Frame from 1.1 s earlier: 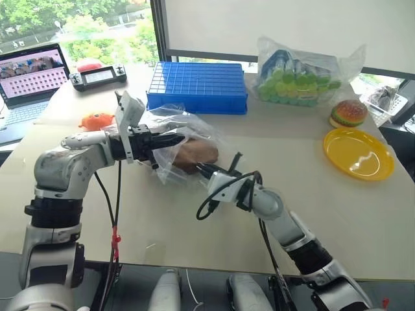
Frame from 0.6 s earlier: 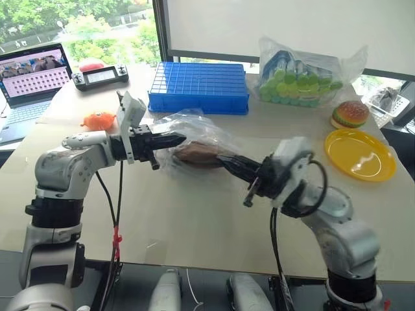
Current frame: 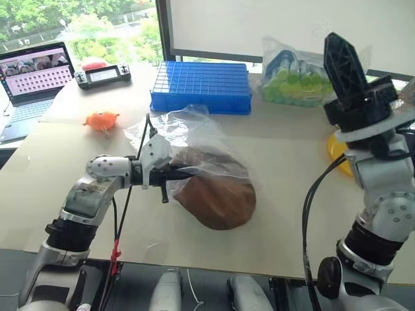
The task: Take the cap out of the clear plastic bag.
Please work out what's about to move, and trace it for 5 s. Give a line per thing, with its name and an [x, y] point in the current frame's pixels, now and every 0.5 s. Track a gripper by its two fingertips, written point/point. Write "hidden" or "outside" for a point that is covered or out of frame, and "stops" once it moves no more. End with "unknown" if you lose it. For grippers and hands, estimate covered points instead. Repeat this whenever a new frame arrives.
brown cap: [214, 188] [211, 188] [214, 178] [213, 174] [211, 176] [220, 181] [207, 62] [265, 44] [227, 86] [211, 135] [204, 154]
clear plastic bag: [191, 150] [189, 150] [193, 152] [193, 153] [191, 153] [198, 154] [204, 159] [209, 168] [208, 169] [205, 170] [204, 170]
left gripper: [191, 167]/[194, 174] [189, 165]/[192, 173] [191, 167]/[193, 176] [191, 167]/[193, 175] [191, 165]/[193, 174] [189, 160]/[191, 168] [190, 172]/[192, 179] [193, 189]/[192, 192] [191, 189]/[191, 194] [192, 186]/[193, 198] [193, 179]/[195, 193]
right gripper: [333, 33]/[327, 37] [238, 185]/[232, 197] [233, 194]/[220, 225] [233, 194]/[220, 216] [230, 205]/[226, 209] [232, 170]/[231, 174] outside [304, 18]/[301, 23] [268, 76]/[265, 81] [245, 163]/[241, 171] [232, 203]/[228, 211]

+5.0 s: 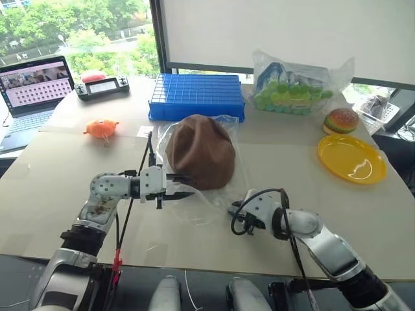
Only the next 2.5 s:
left gripper: [193, 179]/[195, 193] [191, 183]/[193, 196] [193, 182]/[197, 194] [189, 181]/[193, 190] [156, 167]/[162, 172] [117, 150]/[127, 149]
right gripper: [232, 203]/[228, 211] [233, 196]/[228, 205] [235, 192]/[229, 200] [238, 194]/[232, 201] [261, 184]/[253, 189] [289, 170]/[280, 171]

